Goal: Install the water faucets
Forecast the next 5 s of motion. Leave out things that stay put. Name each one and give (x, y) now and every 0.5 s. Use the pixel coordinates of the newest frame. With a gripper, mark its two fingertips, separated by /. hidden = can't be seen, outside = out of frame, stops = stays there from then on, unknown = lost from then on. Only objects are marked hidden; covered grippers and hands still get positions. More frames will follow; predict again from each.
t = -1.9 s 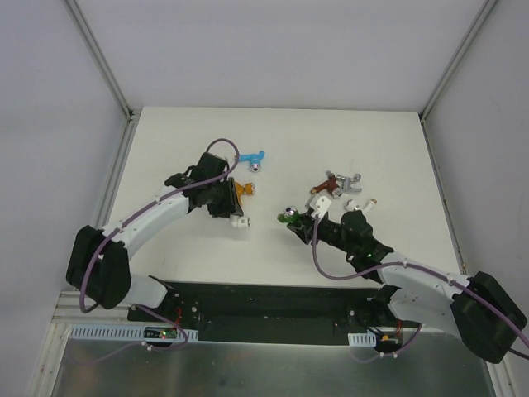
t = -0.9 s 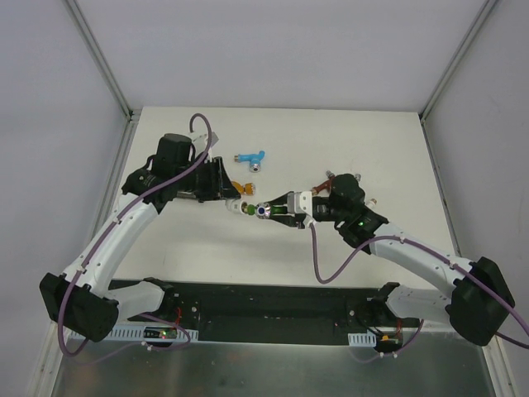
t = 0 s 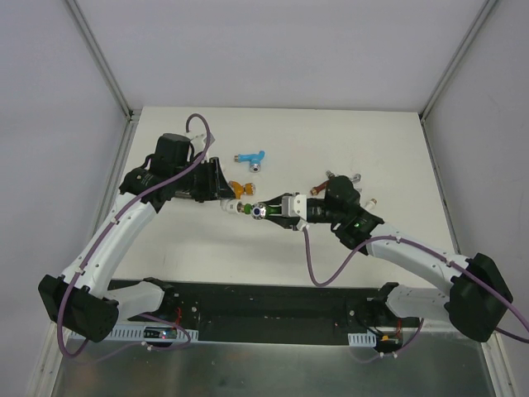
green faucet: (261, 211) (258, 210) (256, 211) (253, 212) (250, 211) (245, 207) (245, 207) (246, 208) (246, 197) (249, 187) (254, 188)
white pipe elbow fitting: (230, 205) (228, 206) (225, 205) (224, 206) (222, 204) (221, 200) (218, 200) (220, 203) (218, 193) (219, 190) (225, 192)
robot's left gripper: (227, 195)/(235, 194) (225, 197)/(233, 197) (223, 194)/(231, 194) (221, 197)/(229, 197) (220, 195)/(228, 194) (220, 191)/(229, 191) (218, 189)/(226, 189) (221, 192)/(228, 191) (214, 180)/(221, 178) (214, 180)/(221, 178) (221, 183)/(227, 181)
robot's right gripper: (258, 214)/(258, 205) (254, 213)/(254, 204) (251, 215)/(251, 205) (249, 215)/(249, 205) (245, 213)/(245, 204) (237, 208)/(237, 199) (235, 208)/(235, 198) (238, 211)/(237, 201) (232, 195)/(233, 184) (236, 188)/(239, 178) (247, 193)/(251, 186)

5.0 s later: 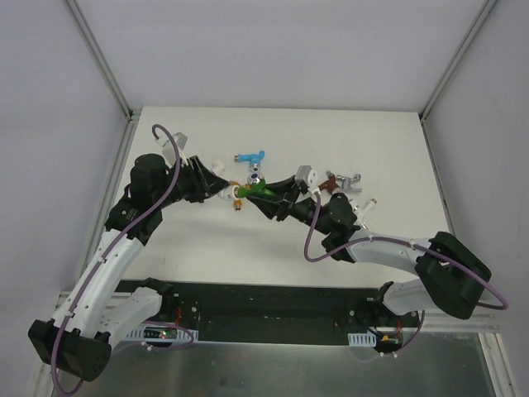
green faucet: (255, 188) (259, 194) (259, 192) (264, 194) (288, 205) (294, 210) (292, 207) (286, 196) (282, 193) (266, 194) (258, 202)
white pipe elbow fitting: (226, 192) (229, 195) (229, 195) (241, 205) (237, 203) (233, 228) stops
robot's left gripper: (221, 183)/(228, 181) (226, 183)/(234, 184) (225, 180)/(233, 182) (235, 191)/(243, 194) (225, 189)/(234, 189) (221, 220)/(239, 219) (236, 200)/(259, 203) (268, 201)/(280, 214) (280, 209)/(282, 213) (250, 206)/(255, 212) (245, 208)/(248, 216)
robot's right gripper: (248, 194)/(252, 186) (252, 202)/(256, 194) (252, 201)/(256, 194) (251, 194)/(256, 192) (277, 205)/(284, 204) (286, 211)/(293, 210) (284, 208)/(289, 207) (275, 198)/(279, 196) (274, 198)/(278, 196) (287, 210)/(300, 195) (279, 220)/(288, 201)

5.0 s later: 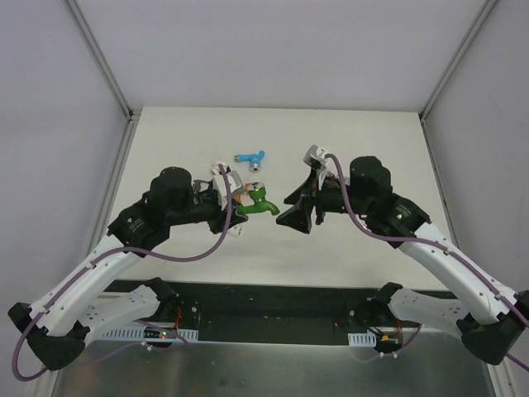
green faucet: (258, 203) (258, 201) (255, 197) (257, 197) (271, 200) (284, 205) (285, 214) (282, 214) (270, 206) (256, 198) (250, 200)
white pipe elbow fitting: (233, 227) (233, 227) (233, 227) (233, 227) (233, 227) (233, 227) (233, 227) (232, 223) (228, 203) (220, 188) (216, 189)
robot's left gripper: (245, 207)/(248, 216) (246, 205)/(249, 214) (244, 201)/(248, 210) (240, 198)/(245, 208) (218, 176)/(244, 196) (211, 208)/(238, 202) (222, 224)/(240, 220) (225, 224)/(236, 221) (223, 206)/(231, 204) (215, 181)/(224, 181) (204, 183)/(214, 183)
robot's right gripper: (277, 219)/(285, 201) (259, 215)/(262, 203) (253, 211)/(254, 206) (251, 209)/(252, 202) (270, 211)/(272, 203) (288, 208)/(292, 200) (286, 217)/(289, 209) (285, 219)/(288, 211) (274, 215)/(276, 206) (250, 196)/(251, 187) (249, 197)/(249, 188)

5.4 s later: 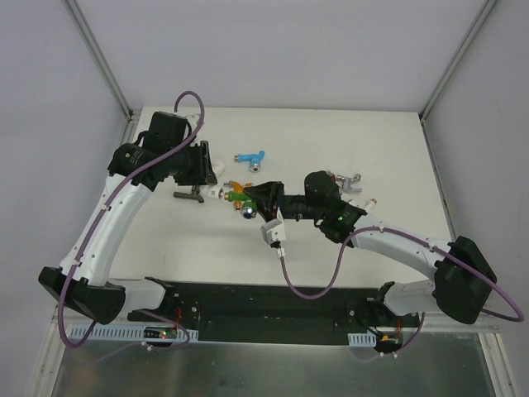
green faucet: (244, 201) (243, 201) (243, 201) (241, 200) (240, 198) (233, 190) (231, 176) (246, 176) (261, 176) (275, 175) (287, 174)
white pipe elbow fitting: (212, 191) (213, 192) (213, 192) (211, 192) (210, 192) (206, 188) (204, 181) (219, 184) (234, 187) (245, 189) (255, 191)
robot's left gripper: (206, 180)/(216, 180) (209, 181)/(219, 181) (211, 182)/(220, 182) (208, 183)/(218, 182) (207, 182)/(217, 181) (199, 179)/(208, 177) (197, 172)/(206, 170) (205, 173)/(214, 173) (207, 171)/(236, 176) (218, 173)/(242, 187) (245, 173)/(259, 199)
robot's right gripper: (245, 199)/(243, 192) (244, 198)/(242, 191) (244, 197)/(242, 191) (242, 198)/(240, 191) (240, 199)/(239, 190) (228, 196)/(230, 186) (223, 181)/(227, 176) (234, 182)/(238, 181) (252, 177)/(255, 176) (274, 172)/(276, 170) (279, 178)/(280, 174)

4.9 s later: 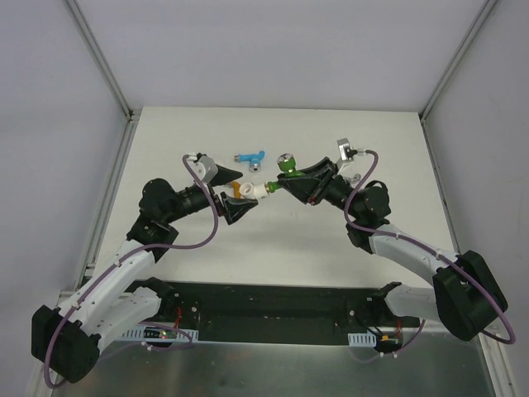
green faucet: (287, 175) (289, 174) (289, 176) (289, 177) (272, 178) (269, 189) (287, 209) stops
white pipe elbow fitting: (254, 191) (259, 194) (259, 196) (261, 197) (250, 196) (247, 205) (256, 219) stops
robot's left gripper: (242, 173)/(257, 199) (255, 175)/(265, 203) (262, 179)/(270, 207) (266, 190)/(271, 201) (253, 191)/(261, 200) (248, 200)/(254, 208) (262, 214)/(264, 224) (264, 222)/(265, 232) (263, 221)/(265, 231) (262, 218)/(264, 229) (262, 217)/(264, 228)
robot's right gripper: (279, 178)/(279, 174) (281, 176)/(281, 172) (279, 178)/(280, 174) (278, 178)/(280, 176) (284, 183)/(293, 183) (299, 202)/(311, 184) (295, 223)/(298, 201) (292, 222)/(293, 199) (290, 223)/(293, 195) (291, 218)/(298, 189) (291, 221)/(297, 191)

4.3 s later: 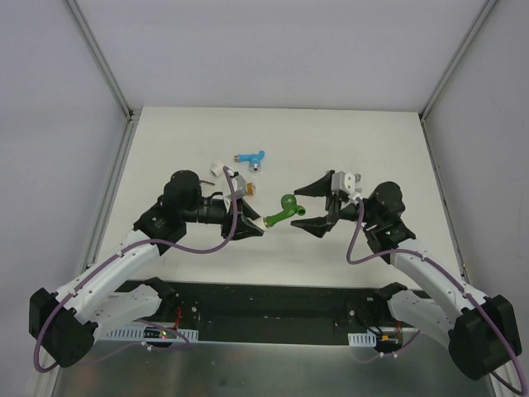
green faucet: (286, 210) (287, 209) (287, 208) (292, 206) (297, 202) (283, 189) (278, 197) (281, 203) (282, 208) (285, 212) (282, 206)
white pipe elbow fitting: (255, 224) (255, 222) (257, 220) (262, 213) (268, 204) (257, 197) (254, 205) (256, 213) (259, 220) (261, 224) (256, 218)
robot's left gripper: (263, 220)/(264, 230) (261, 216)/(262, 227) (265, 218)/(266, 229) (263, 207)/(266, 218) (271, 195)/(275, 205) (255, 187)/(262, 195) (252, 204)/(258, 214) (258, 207)/(264, 218) (260, 211)/(265, 222) (264, 218)/(267, 229) (262, 215)/(266, 226)
robot's right gripper: (290, 221)/(294, 192) (292, 217)/(300, 187) (288, 219)/(292, 190) (288, 207)/(289, 203) (295, 198)/(298, 200) (295, 195)/(307, 195) (310, 215)/(319, 199) (294, 221)/(296, 215) (285, 209)/(291, 197) (286, 206)/(292, 193) (296, 215)/(305, 196)

